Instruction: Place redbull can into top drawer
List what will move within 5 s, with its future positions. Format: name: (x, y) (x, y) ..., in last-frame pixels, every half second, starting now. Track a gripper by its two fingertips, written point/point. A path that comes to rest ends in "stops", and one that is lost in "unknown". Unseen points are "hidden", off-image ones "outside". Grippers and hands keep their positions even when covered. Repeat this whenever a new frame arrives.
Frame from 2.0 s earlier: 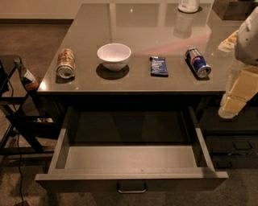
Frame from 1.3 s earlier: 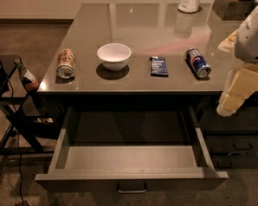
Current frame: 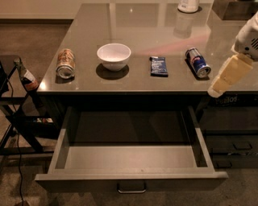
robot gripper with yellow fingers: (213, 94)/(233, 49) (201, 86)/(226, 48) (191, 76)/(216, 45) (190, 74)/(215, 46) (186, 71)/(211, 47) (181, 66)/(207, 45) (178, 65)/(206, 45) (179, 67)/(209, 49) (181, 68)/(212, 53) (185, 69)/(210, 55) (188, 70)/(208, 57)

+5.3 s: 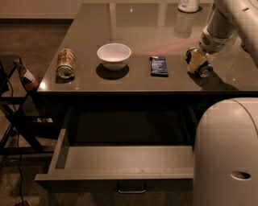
blue and silver Red Bull can: (199, 62) (198, 62) (197, 63) (199, 64) (204, 66) (205, 70) (207, 74) (209, 78) (211, 82) (208, 91) (200, 108)
robot gripper with yellow fingers: (191, 70)/(207, 59) (193, 70)/(203, 60) (193, 69)/(202, 61) (195, 70)/(203, 62) (200, 73)/(208, 64) (201, 77)/(210, 67) (203, 82)/(212, 71) (205, 87)/(214, 76) (207, 92)/(216, 80) (204, 100)/(212, 88) (195, 117)/(204, 105)

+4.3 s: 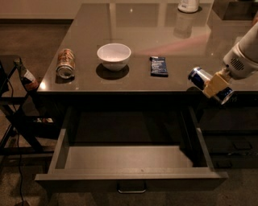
blue and silver Red Bull can: (211, 86) (202, 102) (190, 113) (175, 121) (164, 127) (154, 134) (145, 146) (140, 146) (133, 144) (126, 141) (124, 141)
robot gripper with yellow fingers: (207, 95)/(215, 83) (198, 111)/(207, 100) (186, 122)/(194, 110) (172, 130)/(180, 118) (161, 136)/(169, 125) (152, 143)/(160, 132) (143, 154)/(150, 143) (137, 154)/(144, 143) (129, 150)/(137, 140) (123, 147)/(130, 138) (121, 148)/(129, 139)

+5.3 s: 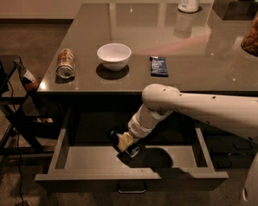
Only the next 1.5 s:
blue and silver Red Bull can: (124, 143) (127, 148) stops
robot gripper with yellow fingers: (121, 149)/(129, 140) (123, 154)/(131, 145) stops

